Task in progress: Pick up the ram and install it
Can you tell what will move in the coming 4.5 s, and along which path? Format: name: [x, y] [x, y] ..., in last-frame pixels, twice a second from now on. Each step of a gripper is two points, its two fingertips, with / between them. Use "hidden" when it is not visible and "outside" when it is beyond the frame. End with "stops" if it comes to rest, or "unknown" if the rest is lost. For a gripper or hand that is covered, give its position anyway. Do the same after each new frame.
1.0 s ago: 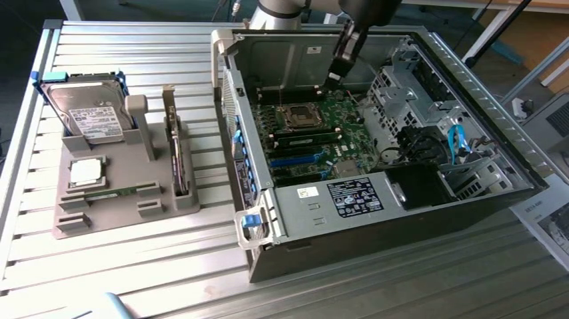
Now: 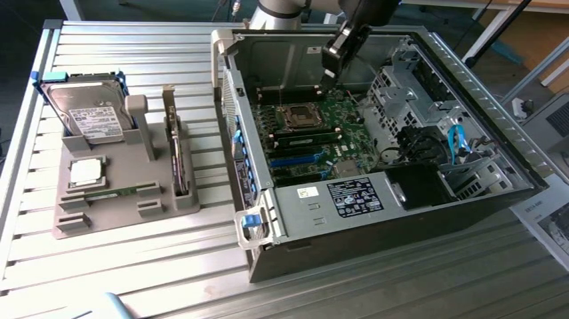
black robot gripper: [324, 90]/[325, 89] [323, 90]/[325, 88] [323, 89]/[326, 88] [325, 89]/[328, 88] [325, 88]/[329, 88] [326, 88]/[330, 87] [327, 87]/[331, 87] [327, 87]/[332, 87] [330, 88]/[334, 88] [332, 88]/[337, 88]

